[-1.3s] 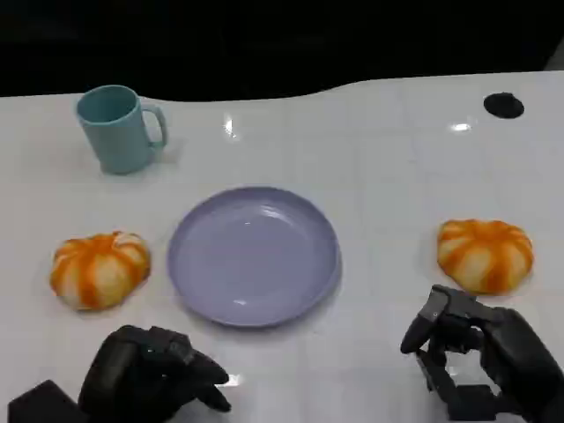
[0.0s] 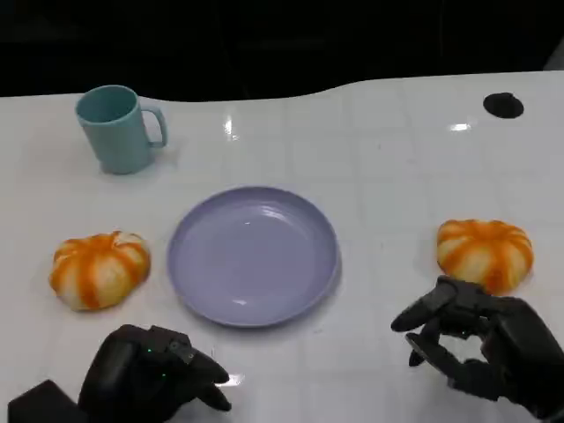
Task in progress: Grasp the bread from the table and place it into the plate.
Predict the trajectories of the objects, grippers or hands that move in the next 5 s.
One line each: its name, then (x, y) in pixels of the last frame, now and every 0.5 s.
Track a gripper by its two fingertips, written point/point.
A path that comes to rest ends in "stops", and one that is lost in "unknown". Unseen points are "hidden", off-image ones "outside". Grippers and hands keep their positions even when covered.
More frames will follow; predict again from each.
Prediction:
orange striped bread roll: (485, 256) (485, 256) (485, 256) (485, 256) (485, 256) (483, 256) (469, 252) (449, 238) (411, 237) (373, 239) (335, 246)
right gripper: (407, 336)/(393, 328) (428, 318)/(411, 272) (449, 309)/(429, 225) (456, 307)/(432, 220) (463, 303)/(438, 219) (469, 299)/(448, 232) (454, 287)/(433, 241) (433, 275)/(414, 236) (404, 277)/(381, 242) (371, 277)/(344, 242) (335, 277)/(303, 231)

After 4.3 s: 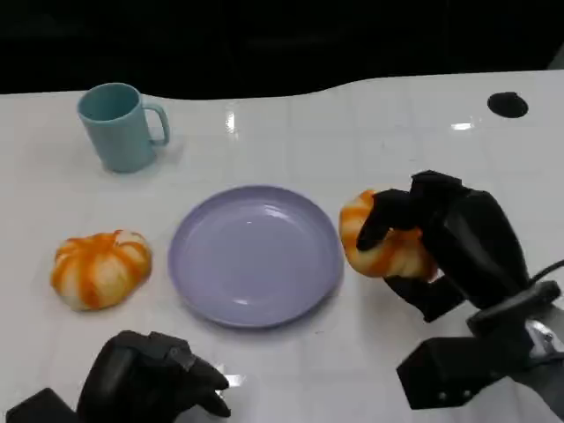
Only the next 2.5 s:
orange striped bread roll: (389, 236) (350, 243) (312, 250) (274, 256) stops
left gripper: (229, 415)/(227, 385) (231, 415)/(229, 385) (233, 415)/(231, 385) (235, 415)/(234, 384) (236, 409)/(234, 379) (239, 407)/(237, 377)
right gripper: (386, 278)/(360, 246) (349, 277)/(319, 235) (313, 276)/(278, 224) (276, 276)/(237, 213) (297, 297)/(264, 215) (374, 320)/(346, 254)

